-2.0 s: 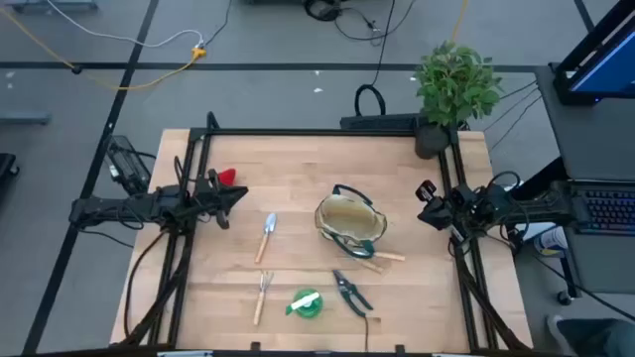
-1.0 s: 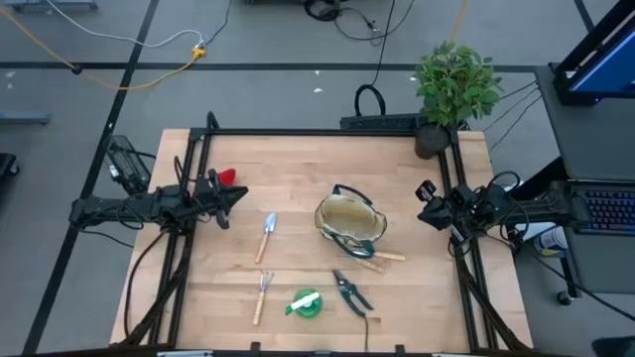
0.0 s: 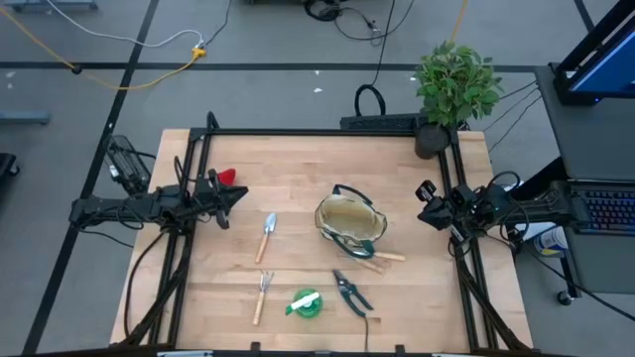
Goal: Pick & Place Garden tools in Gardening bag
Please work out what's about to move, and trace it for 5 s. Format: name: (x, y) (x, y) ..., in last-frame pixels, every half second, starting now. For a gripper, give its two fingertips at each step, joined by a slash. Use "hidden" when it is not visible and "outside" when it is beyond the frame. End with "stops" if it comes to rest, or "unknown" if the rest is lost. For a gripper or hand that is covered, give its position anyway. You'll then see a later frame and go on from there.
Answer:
robot's right gripper: (414, 219)/(414, 219) (414, 219)/(414, 219) (414, 219)/(414, 219) (414, 219)/(414, 219) (414, 219)/(414, 219) (414, 219)/(414, 219) (422, 204)/(422, 204) (399, 194)/(399, 192) (386, 229)/(380, 213) (376, 241)/(368, 223) (355, 271)/(344, 253)

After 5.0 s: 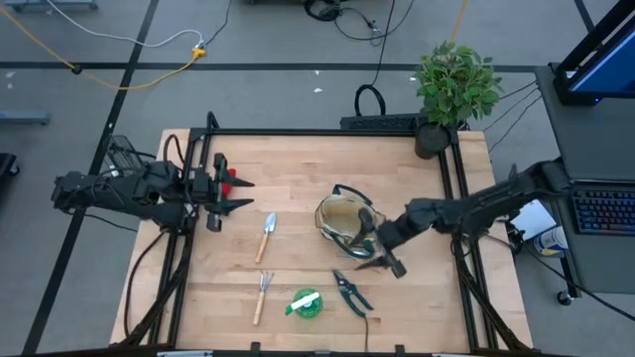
green spray bottle: (306, 303) (306, 303) (306, 303) (306, 303) (305, 304) (305, 304) (311, 289) (336, 253) (361, 221) (367, 225) (369, 223)
robot's right gripper: (355, 271)/(344, 253) (333, 298)/(321, 279) (314, 307)/(305, 290) (311, 311)/(301, 293) (308, 304)/(303, 294) (306, 300)/(304, 297) (316, 288)/(314, 284) (347, 233)/(346, 229) (362, 221)/(362, 218) (369, 222)/(369, 218) (378, 217)/(378, 214)

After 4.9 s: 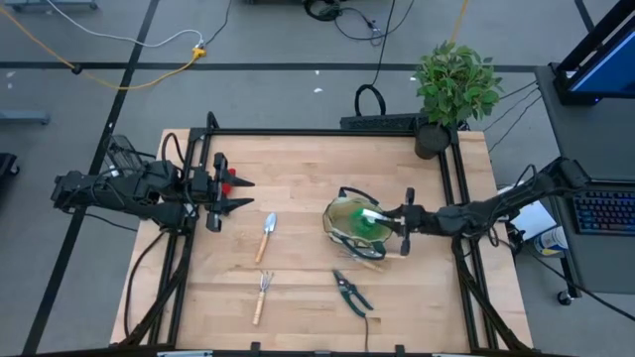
robot's left gripper: (255, 185)/(254, 199) (255, 185)/(254, 199) (256, 182)/(255, 196) (278, 194)/(277, 207) (299, 203)/(299, 216) (299, 203)/(298, 216) (299, 204)/(298, 217) (315, 214)/(313, 224) (335, 227)/(328, 238) (334, 226)/(324, 238) (325, 223)/(324, 224)
robot's right gripper: (376, 218)/(376, 215) (377, 222)/(378, 219) (378, 228)/(378, 224) (378, 228)/(378, 220) (375, 230)/(374, 217) (366, 231)/(366, 220) (365, 232)/(366, 224) (364, 225)/(364, 222) stops

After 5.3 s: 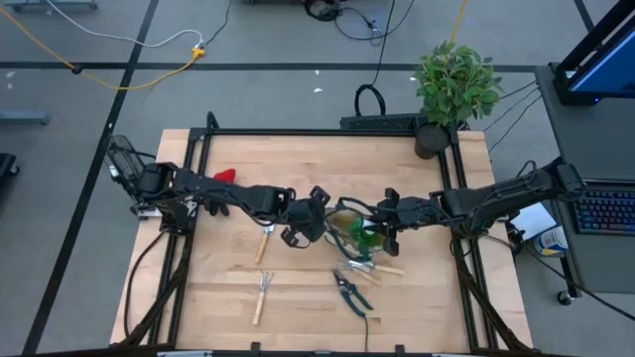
green spray bottle: (365, 232) (364, 241) (363, 245) (361, 247) (353, 246) stops
robot's left gripper: (319, 218)/(319, 218) (315, 214)/(314, 214) (320, 210)/(320, 210) (326, 205)/(326, 205) (324, 195)/(321, 198) (315, 197)/(314, 201) (281, 184)/(280, 195) (241, 174)/(247, 185) (222, 171)/(231, 177) (219, 178)/(229, 184) (219, 185)/(228, 189)
robot's right gripper: (364, 228)/(364, 225) (367, 242)/(366, 239) (368, 247)/(367, 244) (368, 245)/(366, 242) (367, 247)/(363, 238) (366, 242)/(362, 230) stops

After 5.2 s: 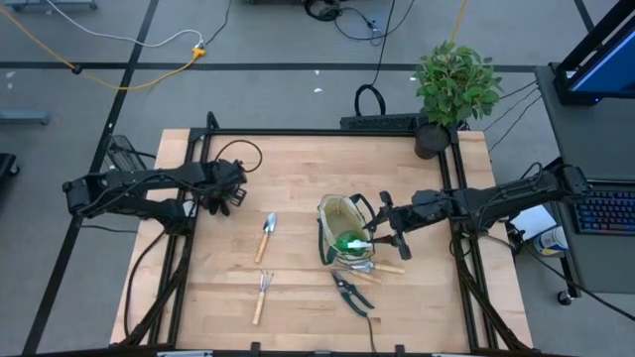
green spray bottle: (351, 244) (351, 244) (351, 244) (351, 244) (351, 244) (350, 244) (346, 241) (342, 237) stops
canvas gardening bag: (346, 230) (346, 230) (346, 230) (346, 230) (346, 230) (346, 230) (342, 226) (338, 221) stops
red and black gloves: (220, 192) (227, 188) (272, 190) (300, 198) (321, 208) (343, 218) (342, 217) (336, 214) stops
robot's left gripper: (221, 186)/(227, 189) (231, 185)/(232, 185) (278, 181)/(278, 182) (317, 215)/(316, 216) (345, 231)/(345, 232) (348, 225)/(348, 226) (344, 220)/(343, 221) (335, 215)/(333, 217) (335, 209)/(331, 218) (336, 210)/(328, 225) (338, 210)/(338, 210)

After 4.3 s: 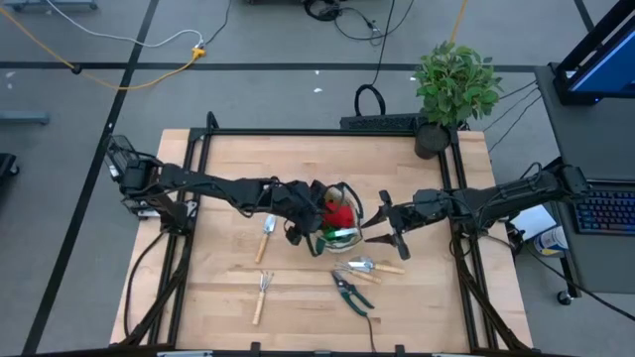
narrow wooden-handled trowel: (265, 237) (265, 237) (265, 237) (265, 237) (265, 237) (265, 237) (265, 237) (265, 237) (266, 233) (271, 224) (292, 203)
robot's left gripper: (333, 212)/(325, 226) (337, 211)/(335, 217) (338, 215)/(338, 215) (328, 219)/(328, 219) (322, 208)/(322, 208) (284, 203)/(284, 210) (264, 220)/(269, 228) (262, 232)/(269, 238) (264, 236)/(267, 239) (272, 223)/(274, 226) (294, 200)/(295, 205)
robot's right gripper: (365, 240)/(361, 228) (365, 241)/(361, 228) (365, 241)/(361, 228) (365, 241)/(361, 229) (365, 241)/(361, 229) (369, 259)/(365, 247) (366, 261)/(363, 250) stops

